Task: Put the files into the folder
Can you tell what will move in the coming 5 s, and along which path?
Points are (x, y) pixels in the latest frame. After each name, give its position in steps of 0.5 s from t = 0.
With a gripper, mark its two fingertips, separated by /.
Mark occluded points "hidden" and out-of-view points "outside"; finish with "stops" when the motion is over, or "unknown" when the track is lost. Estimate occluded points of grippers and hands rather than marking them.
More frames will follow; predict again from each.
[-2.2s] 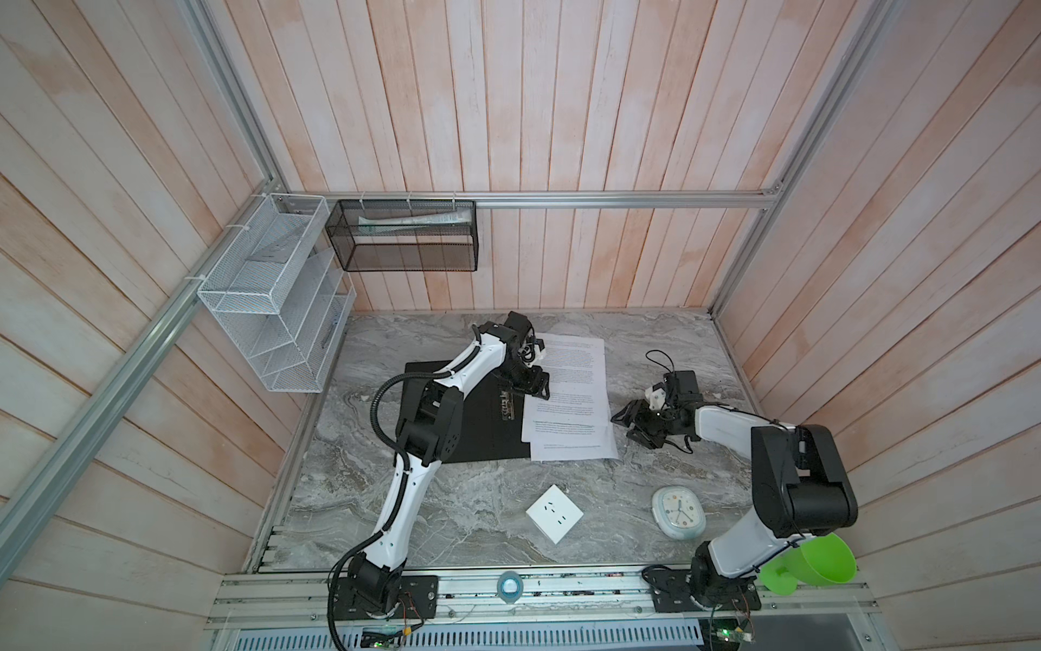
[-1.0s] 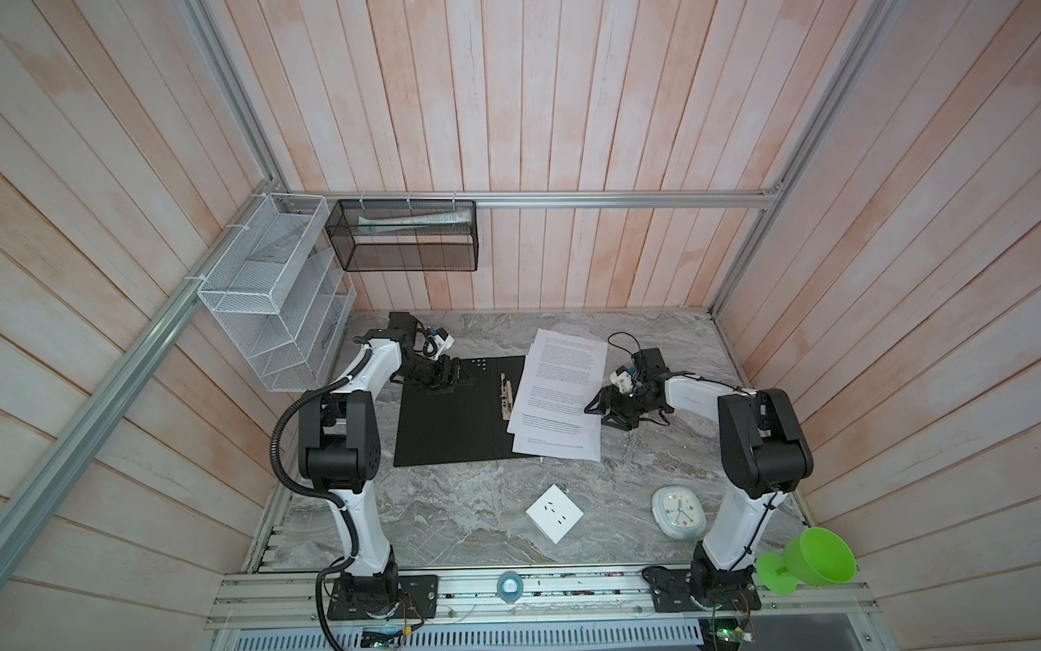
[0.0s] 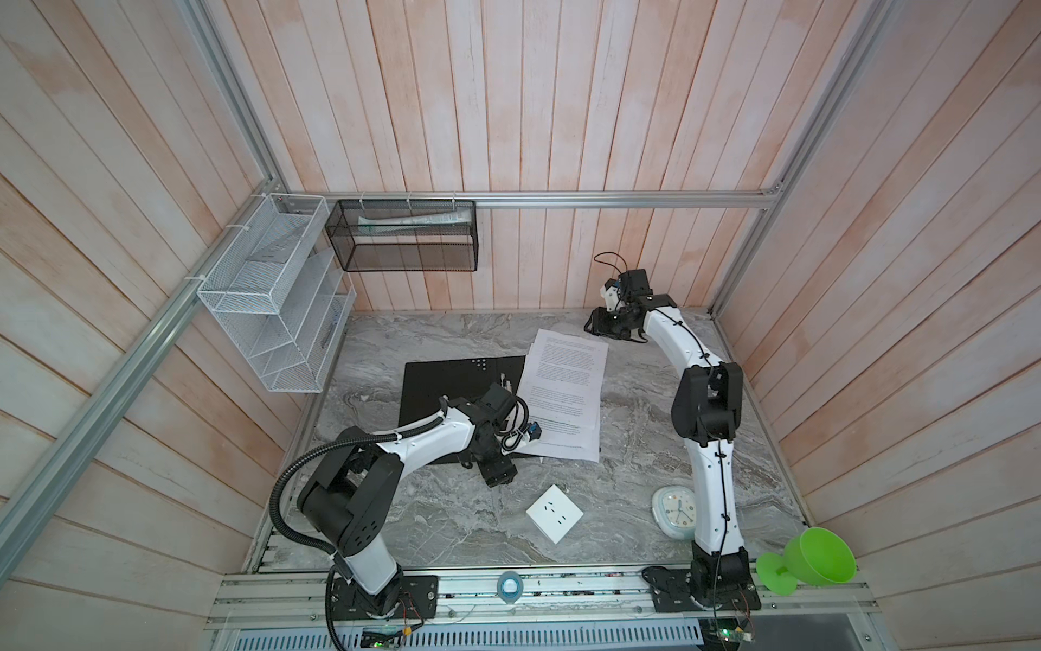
stack of white printed papers: (560, 394) (560, 394) (560, 394) (558, 399) (553, 408) stops
robot's left gripper: (497, 454)/(509, 481) (506, 450)/(515, 478) (512, 444)/(523, 471) (515, 441)/(526, 468) (515, 441)/(526, 468) (513, 441)/(525, 469) (496, 401)/(514, 424) (455, 383)/(478, 385) (456, 400)/(478, 401) (462, 407)/(482, 407) (465, 407)/(485, 406)
robot's right gripper: (584, 328)/(597, 331) (576, 320)/(588, 323) (569, 330)/(579, 333) (562, 341)/(570, 344) (554, 352)/(562, 354) (572, 331)/(585, 334) (607, 363)/(620, 373) (604, 386)/(617, 397) (592, 380)/(605, 391) (573, 369)/(586, 378) (572, 369)/(585, 378)

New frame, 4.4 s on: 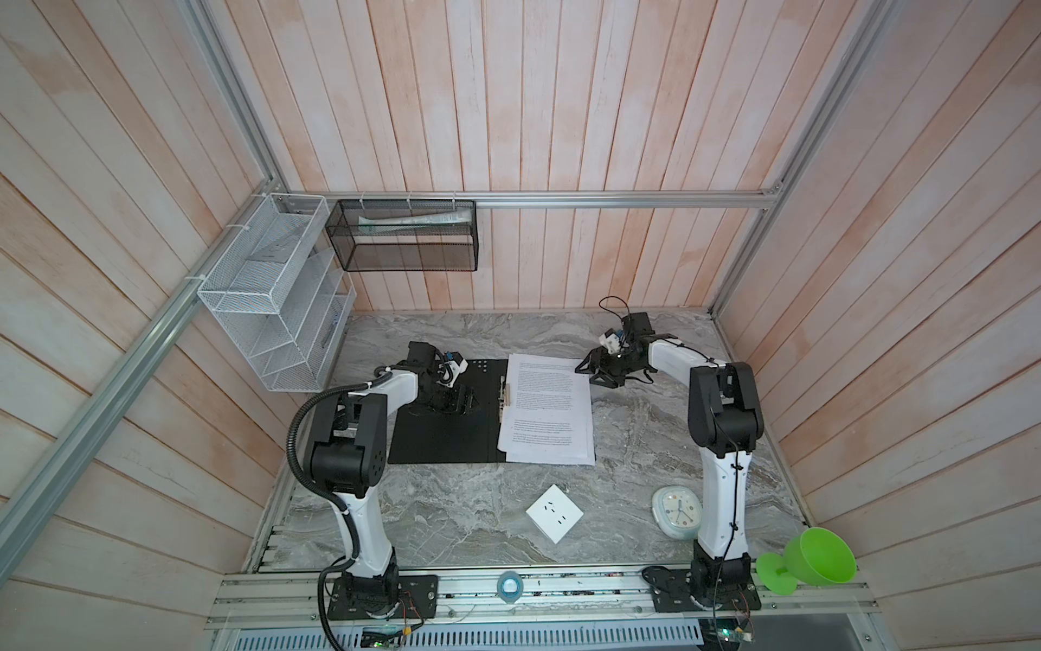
robot's left gripper: (461, 407)/(482, 407) (465, 406)/(485, 406) (463, 407)/(483, 407) (478, 383)/(498, 385) (482, 387)/(502, 390) (478, 390)/(499, 395) (471, 408)/(493, 422) (494, 453)/(509, 480) (499, 449)/(511, 478) (506, 435)/(519, 463) (505, 430)/(520, 457)
robot's right gripper: (576, 371)/(588, 380) (569, 369)/(581, 379) (589, 398)/(604, 407) (578, 455)/(595, 462) (565, 474)/(583, 480) (553, 458)/(570, 463) (545, 416)/(562, 419) (551, 349)/(565, 350) (537, 337)/(550, 337) (533, 343)/(544, 345) (538, 354)/(548, 353)

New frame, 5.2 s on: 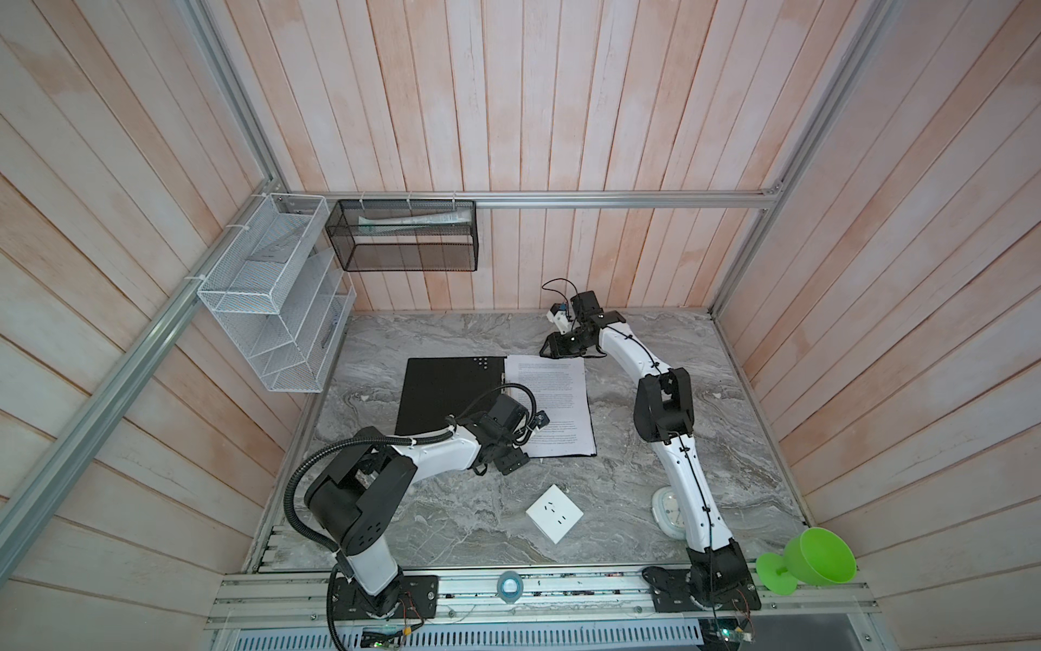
robot's left gripper: (505, 431)/(520, 458) (503, 433)/(518, 460) (500, 435)/(515, 463) (498, 435)/(513, 462) (499, 434)/(514, 462) (495, 435)/(509, 463) (473, 431)/(492, 458) (485, 443)/(500, 471) (493, 434)/(509, 461) (485, 417)/(506, 444) (488, 430)/(511, 438)
robot's right gripper: (539, 354)/(549, 353) (530, 338)/(540, 340) (525, 341)/(534, 345) (523, 351)/(531, 353) (525, 357)/(533, 359) (522, 343)/(531, 346) (512, 335)/(520, 338) (509, 345)/(518, 348) (512, 352)/(521, 354) (569, 293)/(584, 298) (592, 410)/(607, 417)

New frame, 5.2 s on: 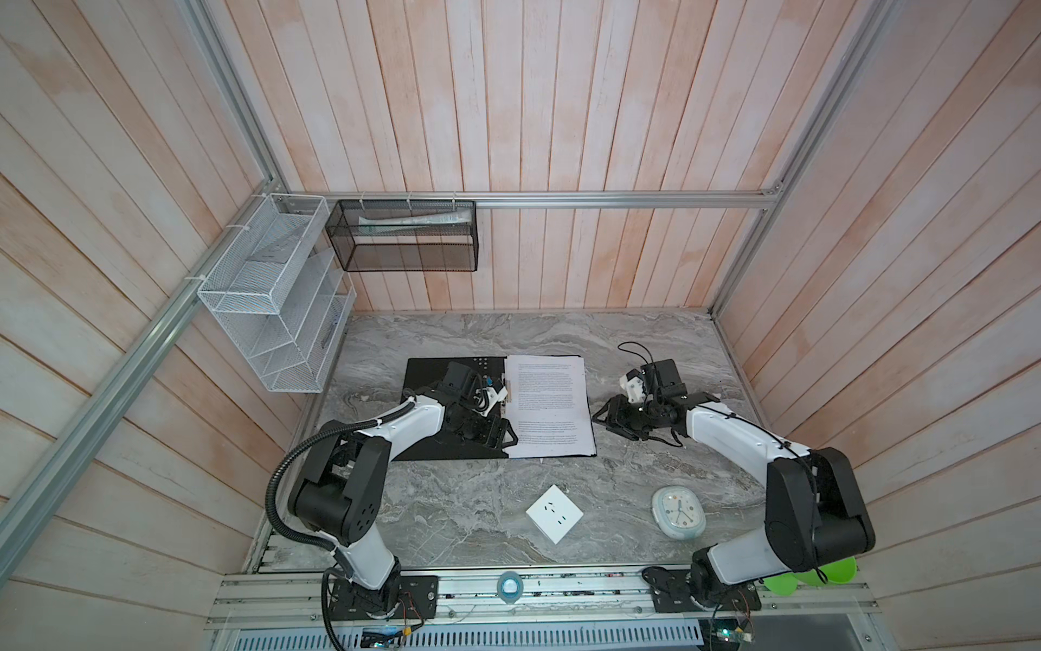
robot's left gripper: (494, 437)/(516, 442) (499, 446)/(520, 448) (504, 448)/(524, 449) (503, 449)/(524, 451) (503, 446)/(524, 449) (508, 448)/(528, 451) (512, 451)/(531, 454) (501, 442)/(522, 447) (504, 448)/(524, 450) (495, 437)/(516, 441) (475, 400)/(496, 403)
robot's right gripper: (593, 418)/(606, 426) (592, 427)/(603, 434) (586, 438)/(597, 445) (585, 432)/(599, 438) (587, 431)/(600, 437) (589, 429)/(604, 435) (587, 431)/(601, 437) (587, 428)/(602, 433) (578, 425)/(593, 429) (587, 403)/(604, 407) (575, 373)/(589, 377)

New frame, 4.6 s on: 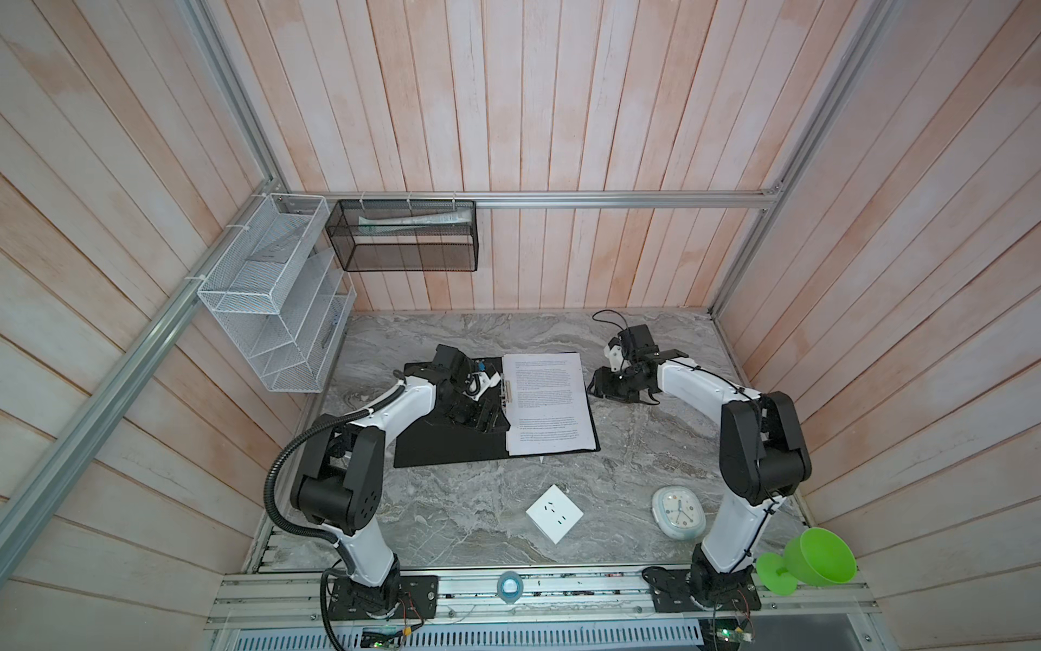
robot's left gripper: (487, 424)/(508, 428) (474, 405)/(495, 407) (474, 401)/(494, 401) (472, 403)/(492, 403) (452, 386)/(473, 385) (440, 422)/(461, 422) (458, 435)/(472, 432) (462, 433)/(473, 430) stops
robot's right gripper: (587, 391)/(604, 395) (573, 372)/(587, 376) (565, 357)/(578, 361) (558, 359)/(571, 362) (566, 350)/(581, 353) (522, 354)/(535, 355) (495, 361)/(507, 361) (488, 358)/(499, 359) (489, 370)/(499, 371) (486, 375)/(496, 376) (483, 375)/(492, 376)

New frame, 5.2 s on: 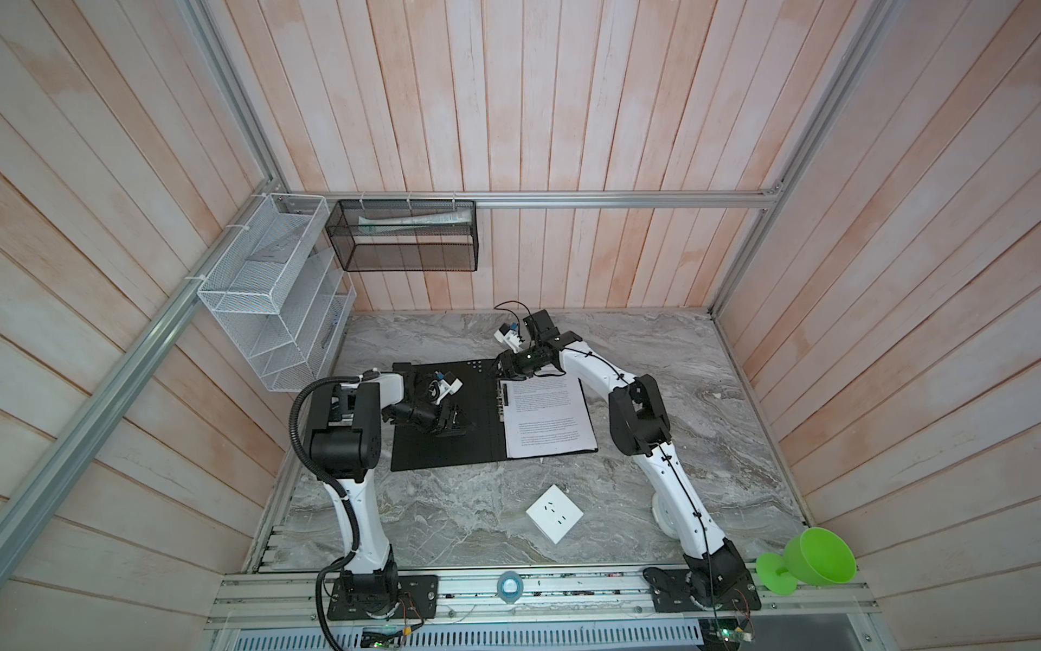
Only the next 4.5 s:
robot's right gripper: (484, 376)/(492, 378) (482, 370)/(490, 371) (487, 384)/(494, 384) (493, 382)/(501, 380) (493, 384)/(500, 382) (493, 394)/(500, 392) (495, 394)/(503, 393) (492, 389)/(499, 387) (493, 397)/(499, 395) (496, 400)/(500, 399)

